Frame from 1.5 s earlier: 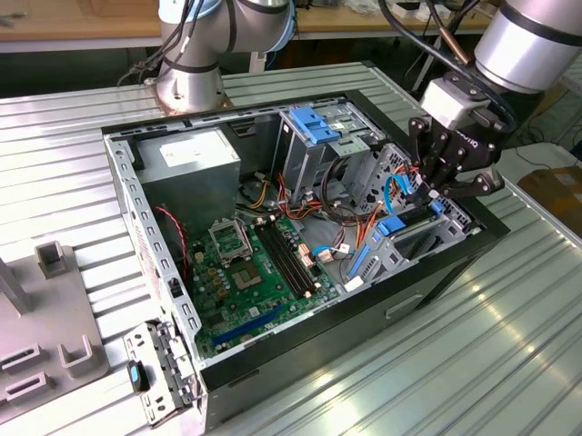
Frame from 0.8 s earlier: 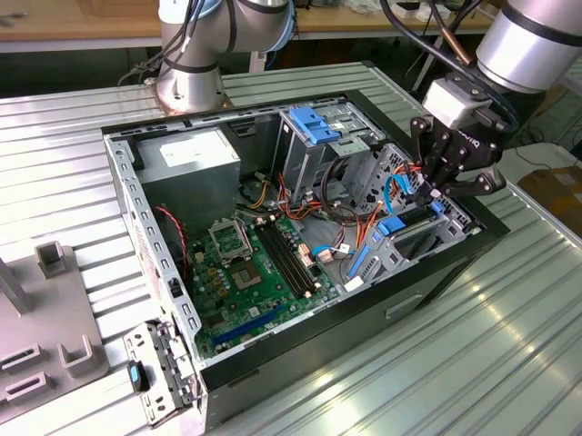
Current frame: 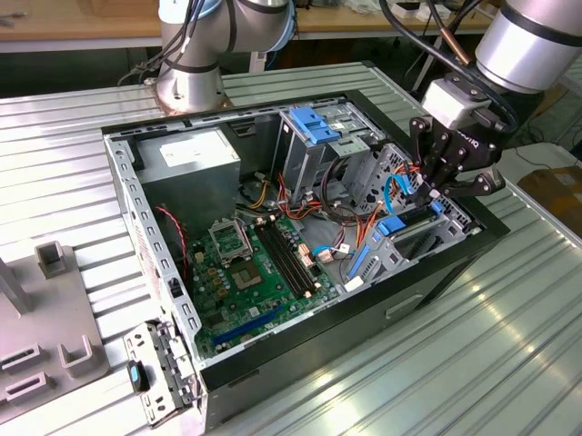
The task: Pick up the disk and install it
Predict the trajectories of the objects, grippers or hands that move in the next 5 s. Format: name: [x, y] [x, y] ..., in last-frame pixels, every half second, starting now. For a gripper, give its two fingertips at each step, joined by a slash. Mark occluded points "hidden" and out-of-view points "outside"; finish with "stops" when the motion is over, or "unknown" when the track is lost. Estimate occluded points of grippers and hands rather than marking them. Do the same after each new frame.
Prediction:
gripper: [422, 200]/[423, 201] [422, 200]/[422, 201] [417, 195]/[427, 206] [415, 186]/[428, 200] [412, 183]/[424, 198] [411, 182]/[422, 197] [412, 182]/[422, 198] [409, 183]/[419, 199] [409, 185]/[418, 200] [409, 186]/[417, 199] [412, 191]/[414, 194]

